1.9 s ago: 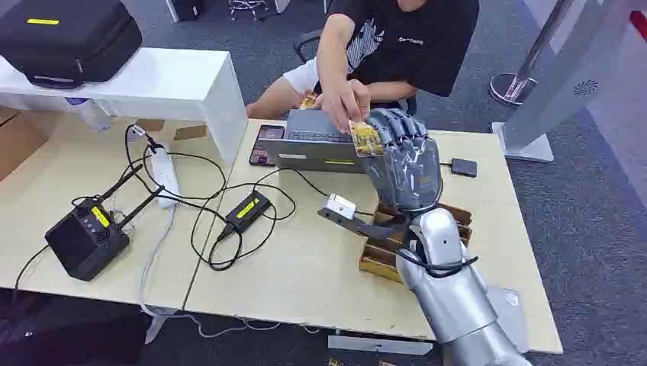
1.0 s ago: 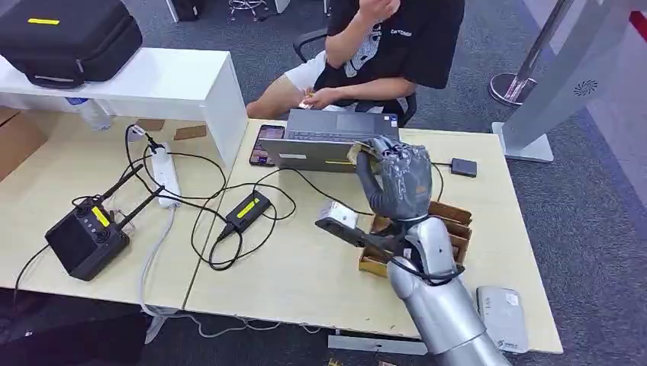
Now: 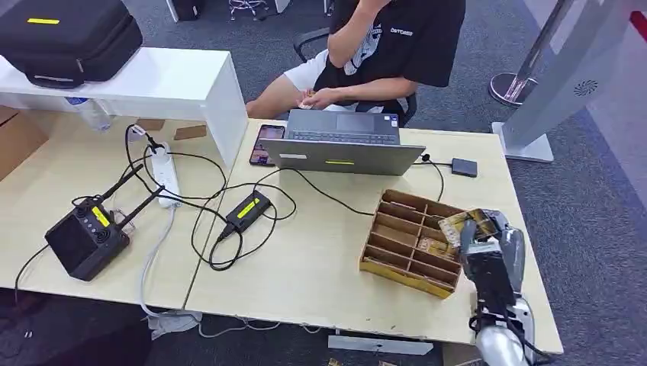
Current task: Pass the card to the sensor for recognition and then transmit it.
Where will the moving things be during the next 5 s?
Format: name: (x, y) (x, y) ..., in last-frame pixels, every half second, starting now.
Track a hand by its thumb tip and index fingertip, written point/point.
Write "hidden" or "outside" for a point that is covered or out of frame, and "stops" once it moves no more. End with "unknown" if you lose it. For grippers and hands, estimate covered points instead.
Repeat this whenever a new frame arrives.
yellow printed card: (466, 226) (528, 246) (537, 287) (532, 287) (527, 295) (470, 248) (401, 187) (356, 128) (348, 93) (313, 82) (310, 84)
robot hand: (469, 222)/(479, 213) (532, 246)/(541, 236) (546, 280)/(552, 270) (541, 280)/(545, 269) (533, 287)/(537, 276) (473, 243)/(478, 229) (399, 187)/(406, 169) (351, 133)/(355, 111) (350, 116)/(354, 80) (331, 175)/(347, 105) (382, 238)/(418, 167)
human hand on the left: (384, 0)/(391, 0) (378, 1)/(389, 0) (316, 74)/(306, 79) (311, 84)/(301, 90) (313, 86)/(302, 92) (324, 95)/(306, 103) (337, 106)/(310, 117) (347, 113)/(319, 134) (345, 87)/(338, 100) (313, 77)/(307, 83) (309, 78)/(304, 84)

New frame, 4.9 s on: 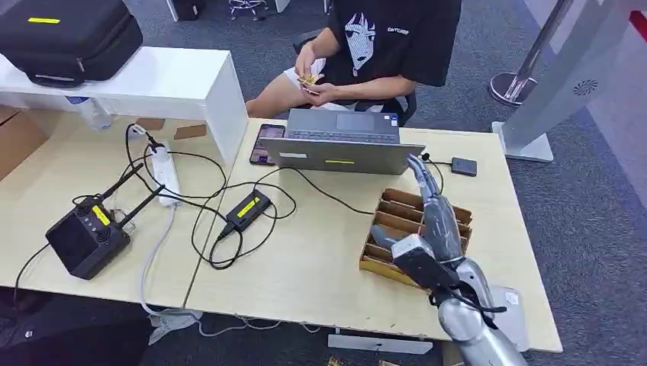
yellow printed card: (310, 81) (307, 94) (314, 96) (317, 98) (305, 94) (295, 90) (298, 92) (301, 94) (301, 95) (301, 98) (301, 104)
tan printed card: hidden (434, 281) (434, 281) (434, 281) (434, 281) (434, 281) (434, 280) (436, 277) (437, 267) (427, 250) (384, 179)
robot hand: (372, 230)/(409, 157) (422, 270)/(453, 207) (432, 295)/(447, 230) (433, 302)/(435, 239) (428, 295)/(430, 234) (432, 296)/(436, 236) (439, 292)/(443, 251) (446, 280)/(446, 267) (447, 272)/(448, 259) (444, 262)/(445, 250) (402, 188)/(405, 175)
human hand on the left: (309, 76)/(304, 82) (309, 87)/(303, 93) (318, 90)/(310, 94) (320, 93)/(312, 96) (307, 88)/(298, 90) (297, 84)/(287, 84) (302, 85)/(292, 87) (307, 87)/(297, 91) (308, 88)/(298, 92) (308, 90)/(298, 95) (335, 74)/(329, 87)
human hand on the right: (307, 87)/(303, 94) (306, 93)/(304, 100) (316, 95)/(309, 101) (320, 97)/(312, 102) (307, 93)/(301, 99) (298, 91)/(294, 97) (300, 92)/(298, 100) (299, 91)/(296, 99) (299, 92)/(295, 100) (298, 95)/(295, 102) (301, 99)/(295, 107)

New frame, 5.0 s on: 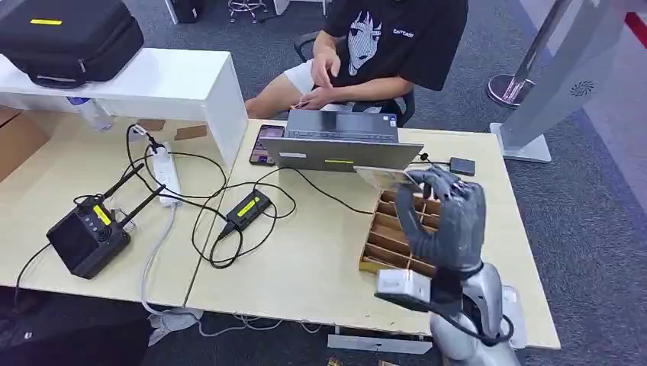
tan printed card: (384, 179) (360, 120) (324, 97) (301, 90) (301, 85) (306, 86) (311, 88) (310, 87) (311, 84) stops
robot hand: (402, 188)/(405, 175) (372, 124)/(374, 106) (333, 131)/(329, 96) (318, 171)/(319, 94) (372, 206)/(383, 119) (459, 245)/(478, 178) (546, 285)/(573, 237) outside outside (575, 262)/(645, 273) (556, 261)/(623, 251)
human hand on the left: (335, 74)/(329, 87) (345, 80)/(336, 103) (334, 93)/(323, 106) (311, 85)/(301, 87) (306, 76)/(297, 79) (315, 79)/(302, 82) (323, 81)/(306, 86) stops
human hand on the right: (301, 99)/(295, 107) (302, 100)/(296, 106) (302, 100)/(297, 106) (302, 98)/(297, 105) (303, 95)/(299, 102) (305, 91)/(302, 99) (307, 88)/(305, 95) stops

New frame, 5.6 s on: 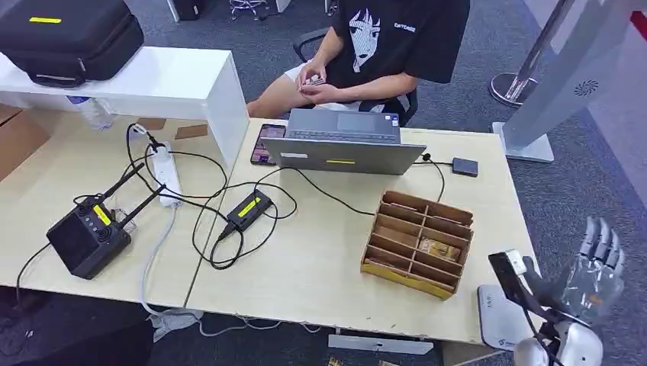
tan printed card: (313, 82) (313, 83) (313, 83) (311, 83) (310, 84) (306, 77) (300, 77) (316, 84) (311, 80) (306, 78) (306, 81)
robot hand: (527, 259)/(590, 218) (576, 256)/(645, 246) (635, 303)/(645, 293) outside outside outside outside outside outside outside outside
human hand on the left: (323, 79)/(302, 84) (323, 80)/(303, 85) (323, 79)/(303, 84) (321, 80)/(301, 86) (320, 80)/(300, 86) (317, 74)/(297, 78) (311, 74)/(290, 77) (328, 80)/(306, 86) (323, 77)/(301, 81) (318, 75)/(296, 78) (318, 79)/(296, 83)
human hand on the right: (304, 87)/(302, 93) (305, 88)/(303, 94) (304, 88)/(302, 94) (304, 89)/(302, 95) (304, 89)/(301, 95) (297, 84)/(295, 90) (290, 83)/(289, 89) (308, 92)/(305, 96) (303, 87)/(301, 92) stops

